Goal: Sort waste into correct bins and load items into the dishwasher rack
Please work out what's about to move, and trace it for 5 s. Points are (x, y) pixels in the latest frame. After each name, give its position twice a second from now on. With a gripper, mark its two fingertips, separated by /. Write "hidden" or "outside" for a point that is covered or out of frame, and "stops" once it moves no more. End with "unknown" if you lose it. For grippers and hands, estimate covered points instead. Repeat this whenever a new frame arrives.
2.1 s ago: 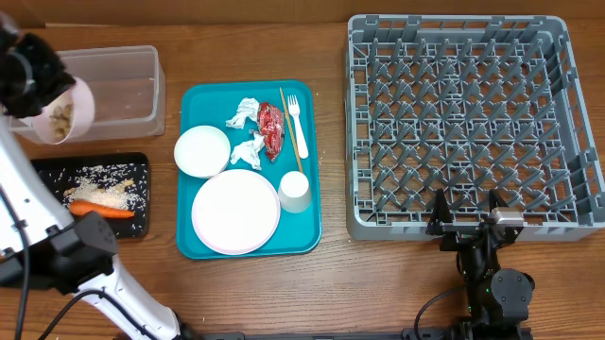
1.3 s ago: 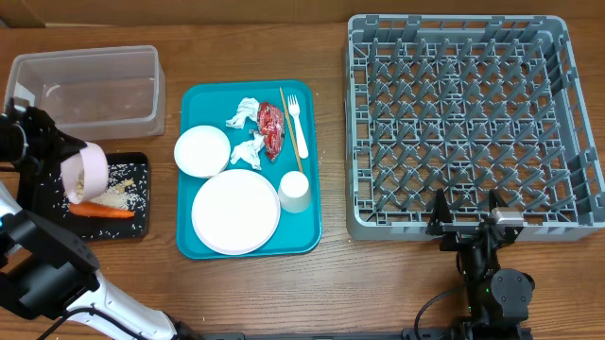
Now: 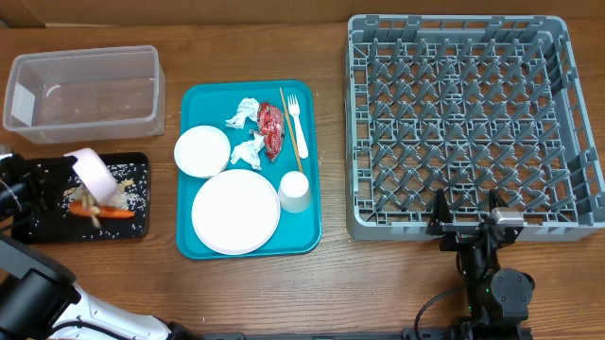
small pink bowl: (93, 175) (92, 168) (93, 174) (91, 170) (90, 165) (88, 163) (86, 161) (94, 157) (106, 148) (157, 94) (183, 73)
robot's left gripper: (76, 158)/(76, 158) (73, 153)/(73, 153) (71, 159)/(70, 158) (67, 154)/(67, 154) (66, 152)/(65, 152) (65, 151)/(65, 151) (63, 150)/(63, 150) (66, 150)/(66, 150) (86, 137)/(86, 136) (159, 79)/(160, 79) (203, 54)/(203, 54)

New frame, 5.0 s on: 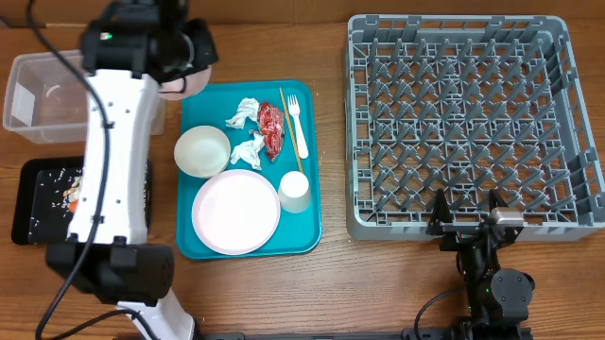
small pink bowl: (183, 73) (205, 84) (208, 101) (216, 102) stops
robot's left gripper: (203, 54)/(203, 54) (226, 70)/(226, 70) (230, 90)/(231, 90) (225, 94)/(232, 93) (221, 100)/(265, 84) (262, 126)/(305, 111) (250, 131)/(291, 117) (253, 140)/(287, 129) (258, 127)/(290, 118) (260, 129)/(287, 124) (268, 133)/(274, 132)

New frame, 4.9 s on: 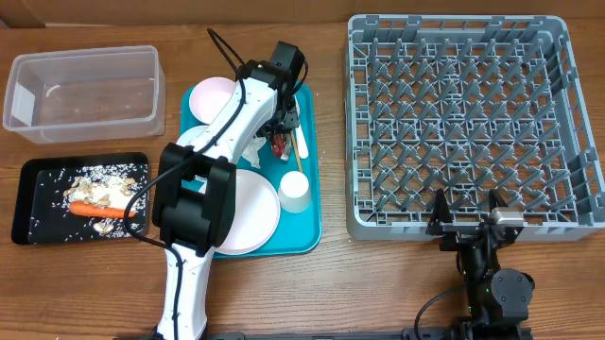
red foil wrapper: (279, 134) (278, 118) (223, 90) (157, 87) (107, 103) (100, 111) (104, 115) stops
crumpled white napkin: (250, 149) (250, 149) (250, 149) (250, 149) (250, 149) (250, 149) (250, 149) (250, 149) (250, 150) (251, 144) (254, 133)
robot's left gripper: (268, 129)/(278, 127) (273, 110)/(274, 110) (236, 75)/(236, 75) (94, 68)/(95, 66) (54, 112)/(84, 74) (147, 97)/(182, 66) (226, 120)/(271, 110) (238, 142)/(274, 138) (252, 151)/(284, 150) (261, 149)/(261, 149) (263, 130)/(264, 130)

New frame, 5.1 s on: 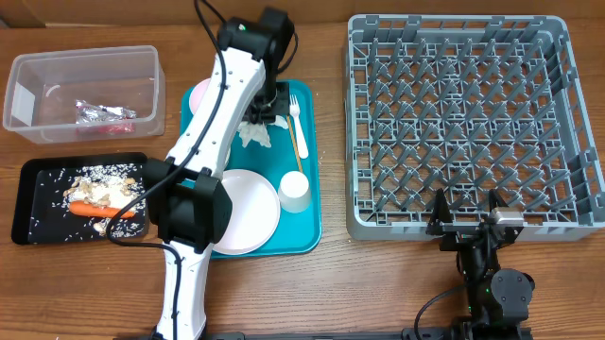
crumpled white napkin: (254, 130) (198, 88) (126, 83) (91, 95) stops
robot's left gripper: (265, 121)/(265, 121) (205, 70)/(205, 70) (76, 47)/(79, 44) (62, 91)/(100, 58) (196, 70)/(236, 58) (247, 109)/(288, 87) (266, 131)/(284, 90) (265, 132)/(270, 91) (259, 140)/(262, 101) (259, 138)/(263, 104) (259, 136)/(263, 107)

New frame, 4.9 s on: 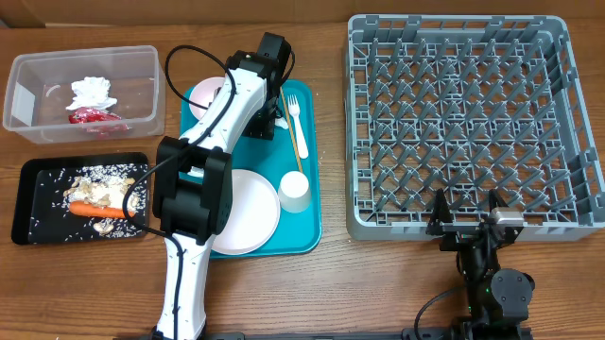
crumpled white napkin: (257, 117) (258, 117) (260, 118) (263, 120) (265, 112) (265, 82) (164, 73) (134, 101) (128, 102) stops
robot's left gripper: (259, 135)/(263, 107) (259, 134)/(262, 110) (259, 135)/(262, 114) (260, 127)/(261, 122) (262, 111)/(262, 110) (266, 78)/(266, 78) (155, 75)/(155, 75) (86, 115)/(90, 70) (98, 133)/(119, 90) (87, 136)/(121, 92) (118, 185)/(154, 149)

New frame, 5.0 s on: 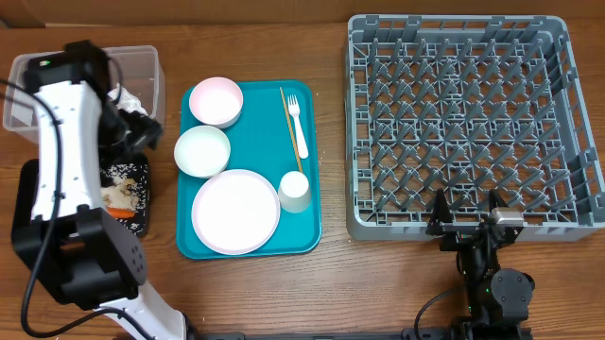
robot's left gripper: (118, 185)/(154, 149) (187, 151)/(236, 132) (234, 149)/(284, 141) (226, 153)/(278, 148) (128, 172)/(170, 140) (95, 185)/(128, 145) (65, 184)/(91, 139) (43, 205)/(59, 156) stops
robot's right gripper: (440, 190)/(490, 190) (440, 190)/(490, 190) (440, 190)/(490, 190) (440, 190)/(490, 190) (439, 190)/(490, 189) (429, 196)/(475, 177) (417, 228)/(451, 187) (422, 147)/(466, 106) (311, 124)/(351, 95) (279, 164)/(316, 137) (276, 198)/(312, 173)

